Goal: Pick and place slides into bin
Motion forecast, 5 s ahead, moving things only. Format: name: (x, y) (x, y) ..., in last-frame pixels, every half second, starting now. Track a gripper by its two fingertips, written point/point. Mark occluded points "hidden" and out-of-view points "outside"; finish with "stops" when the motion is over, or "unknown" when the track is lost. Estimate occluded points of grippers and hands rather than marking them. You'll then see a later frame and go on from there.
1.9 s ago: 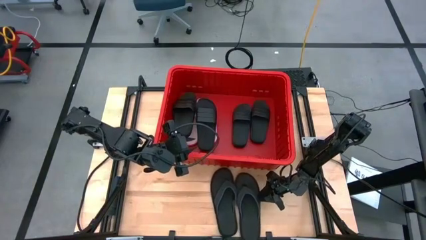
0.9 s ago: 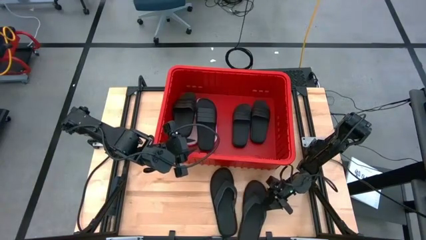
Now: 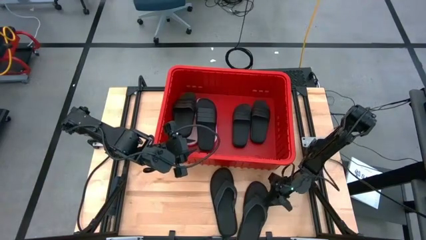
black flip-flop: (254, 214) (254, 214) (253, 215) (252, 216) (252, 216) (251, 215) (251, 210) (253, 205) (254, 203) (255, 199) (255, 197)
robot's left gripper: (196, 141)/(197, 148) (196, 142)/(197, 149) (196, 142)/(197, 149) (196, 142)/(197, 149) (196, 142)/(197, 149) (196, 141)/(197, 149) (196, 141)/(197, 149) (196, 142)/(197, 149) (196, 142)/(197, 149) (197, 143)/(199, 150) (215, 164)/(215, 172)
robot's right gripper: (264, 206)/(263, 203) (265, 205)/(264, 202) (263, 209)/(262, 206) (261, 209)/(261, 206) (259, 208)/(258, 206) (257, 205)/(257, 205) (258, 200)/(258, 200) (259, 192)/(259, 192) (260, 193)/(260, 193) (262, 191)/(262, 191) (262, 190)/(262, 190)

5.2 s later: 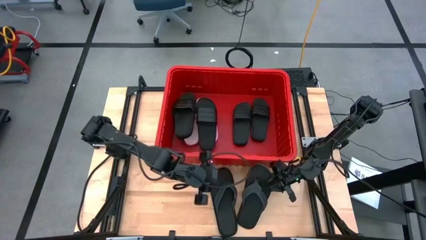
black flip-flop: (255, 196) (256, 198) (256, 199) (256, 201) (255, 201) (255, 201) (255, 201) (254, 201) (252, 201) (250, 201) (241, 197)
robot's left gripper: (222, 177)/(222, 184) (237, 187)/(237, 194) (246, 192)/(246, 198) (246, 191)/(246, 197) (249, 189)/(249, 195) (251, 195)/(250, 200) (251, 194)/(250, 200) (251, 195)/(250, 201) (250, 199)/(250, 199) (248, 203)/(248, 203) (238, 201)/(238, 201)
robot's right gripper: (262, 190)/(262, 190) (263, 193)/(263, 193) (264, 195)/(264, 195) (265, 195)/(265, 195) (264, 195)/(264, 195) (264, 195)/(264, 195) (264, 194)/(264, 194) (262, 192)/(262, 192) (262, 192)/(262, 192) (268, 200)/(267, 199) (272, 204)/(271, 203)

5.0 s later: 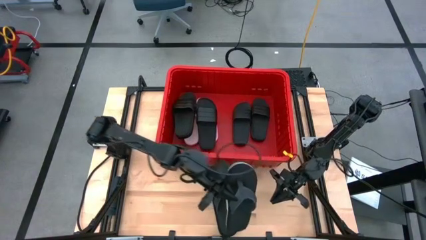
black flip-flop: (241, 197) (227, 161) (228, 141) (229, 121) (237, 107) (249, 110) (253, 115) (255, 111) (257, 103) (259, 98) (262, 100)
robot's left gripper: (238, 201)/(238, 201) (224, 167)/(224, 167) (226, 139)/(226, 139) (227, 115)/(227, 115) (231, 106)/(231, 106) (248, 107)/(248, 107) (251, 115)/(251, 115) (254, 108)/(254, 108) (257, 102)/(257, 102) (258, 98)/(258, 98) (261, 102)/(261, 102)
robot's right gripper: (272, 204)/(271, 203) (277, 199)/(277, 198) (276, 189)/(276, 189) (272, 151)/(272, 151) (281, 112)/(281, 112) (286, 95)/(286, 95) (285, 94)/(285, 94) (284, 95)/(284, 95) (285, 94)/(285, 94) (282, 100)/(282, 100) (274, 103)/(279, 97)

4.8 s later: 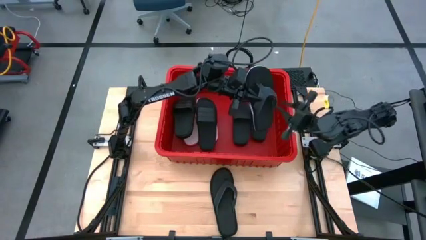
black flip-flop: (261, 98) (263, 103) (263, 106) (266, 106) (269, 104) (268, 101) (262, 102) (259, 105) (258, 110) (261, 114) (264, 118)
robot's left gripper: (260, 100)/(260, 100) (262, 106)/(262, 106) (263, 110)/(263, 110) (264, 105)/(264, 107) (261, 99)/(261, 105) (249, 95)/(249, 102) (230, 76)/(231, 84) (224, 75)/(226, 83) stops
robot's right gripper: (276, 105)/(278, 101) (272, 106)/(276, 100) (273, 103)/(275, 100) (274, 102)/(274, 102) (277, 94)/(277, 94) (280, 87)/(280, 87) (275, 89)/(275, 89) (271, 93)/(271, 93) (266, 99)/(266, 99) (267, 102)/(267, 102) (273, 105)/(273, 105)

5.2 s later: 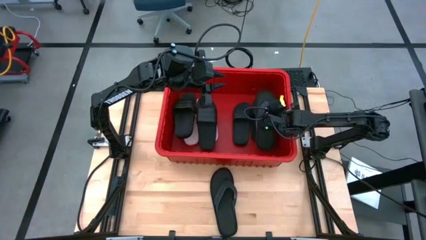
robot's left gripper: (224, 76)/(225, 84) (224, 76)/(225, 84) (224, 76)/(225, 84) (224, 76)/(225, 84) (224, 76)/(225, 84) (224, 76)/(225, 84) (224, 76)/(225, 84) (224, 76)/(225, 84) (224, 76)/(225, 84) (215, 79)/(216, 87) (206, 89)/(207, 97)
robot's right gripper: (273, 107)/(273, 107) (272, 109)/(272, 109) (271, 110)/(272, 109) (270, 110)/(271, 110) (270, 110)/(271, 110) (268, 110)/(269, 110) (265, 110)/(266, 109) (263, 110)/(266, 107) (261, 110)/(265, 107) (261, 105)/(264, 102) (258, 131)/(258, 125)

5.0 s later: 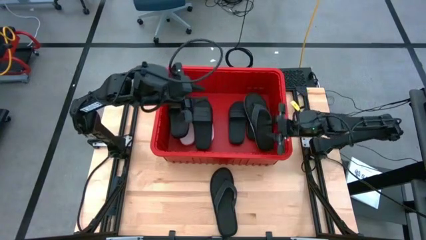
robot's left gripper: (206, 89)/(207, 97) (203, 94)/(205, 102) (201, 117)/(203, 125) (192, 139)/(194, 148) (185, 155)/(186, 165) (182, 163)/(182, 173) (181, 165)/(181, 175) (181, 167)/(180, 178) stops
robot's right gripper: (258, 131)/(258, 125) (261, 135)/(261, 129) (263, 139)/(262, 132) (265, 147)/(263, 141) (268, 176)/(265, 170) (269, 199)/(266, 193) (260, 205)/(257, 200) (252, 206)/(249, 200) (245, 201)/(243, 196) (241, 196)/(241, 191) (242, 194)/(242, 190)

